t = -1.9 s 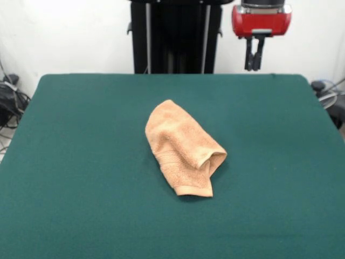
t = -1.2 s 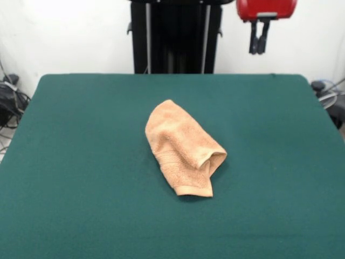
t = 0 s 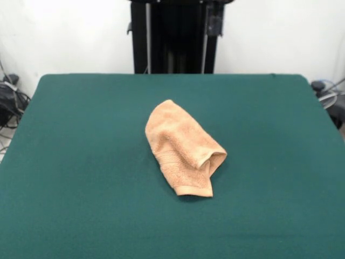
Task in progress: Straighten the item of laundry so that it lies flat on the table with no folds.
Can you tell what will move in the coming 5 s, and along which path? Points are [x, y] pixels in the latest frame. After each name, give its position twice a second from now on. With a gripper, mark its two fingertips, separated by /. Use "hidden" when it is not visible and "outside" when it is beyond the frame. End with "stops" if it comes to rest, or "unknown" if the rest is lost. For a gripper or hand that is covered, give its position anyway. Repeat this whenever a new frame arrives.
orange towel: [183, 149] [183, 149] [183, 149] [183, 149] [183, 150] [182, 151] [179, 153] [178, 152] [177, 154] [179, 161] [182, 170]
gripper: [215, 34]/[215, 34] [165, 34]/[165, 34] [120, 52]/[120, 52] [140, 83]/[140, 83] [165, 111]/[165, 111] [158, 120]/[158, 120] [151, 124]/[151, 124] [150, 124]/[150, 124] [148, 129]/[148, 129] [149, 150]/[149, 150] [151, 166]/[151, 166]

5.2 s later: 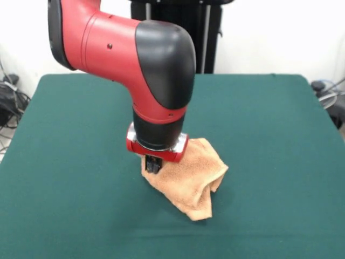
orange towel: [184, 174] [187, 177] [193, 178] [208, 176] [219, 172] [219, 171] [217, 169] [209, 166] [196, 163] [184, 161] [182, 161]
gripper: [154, 174]/[154, 174] [156, 181]/[156, 181] [166, 184]/[166, 184] [192, 187]/[192, 187] [209, 188]/[209, 188] [207, 187]/[207, 187] [202, 184]/[202, 184] [187, 170]/[187, 170] [157, 164]/[157, 164] [137, 158]/[137, 158] [117, 148]/[117, 148]

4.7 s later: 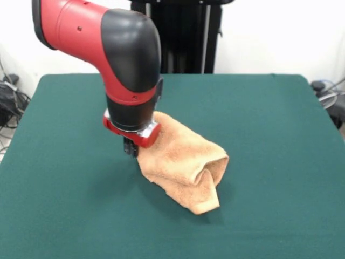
gripper: [134, 156]/[134, 156] [112, 146]/[112, 146] [91, 120]/[91, 120] [93, 95]/[93, 95] [97, 93]/[97, 93] [115, 97]/[115, 97] [143, 102]/[143, 102] [187, 112]/[187, 112] [211, 130]/[211, 130] [219, 147]/[219, 147] [204, 162]/[204, 162]

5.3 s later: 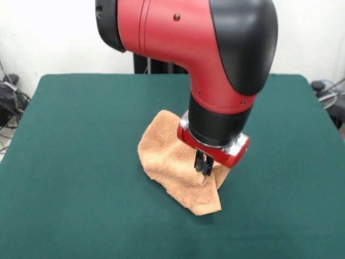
gripper: [202, 172]/[202, 172] [210, 185]/[210, 185] [229, 193]/[229, 193] [235, 196]/[235, 196] [239, 188]/[239, 188] [241, 176]/[241, 176] [247, 176]/[227, 166] [247, 178]/[221, 164] [243, 177]/[217, 163] [232, 174]/[208, 160] [210, 168]/[189, 155]

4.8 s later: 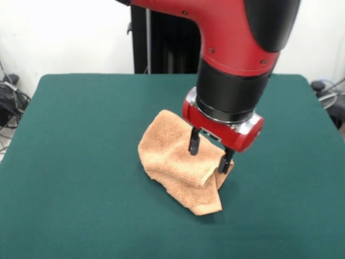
gripper: [216, 170]/[194, 156] [198, 165]/[179, 151] [199, 165]/[180, 151] [205, 166]/[185, 152] [217, 175]/[196, 162] [231, 185]/[211, 173] [242, 189]/[222, 177] [243, 189]/[223, 177] [236, 180]/[217, 168] [220, 166]/[201, 153] [213, 166]/[194, 154]

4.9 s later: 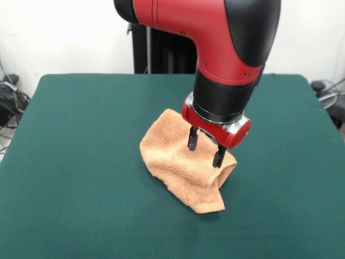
gripper: [214, 164]/[195, 152] [211, 169]/[193, 157] [212, 170]/[193, 158] [217, 172]/[199, 160] [221, 173]/[203, 161] [223, 175]/[204, 163] [227, 178]/[208, 166] [220, 176]/[216, 173] [218, 176]/[218, 176] [218, 177]/[218, 177] [213, 174]/[213, 174]

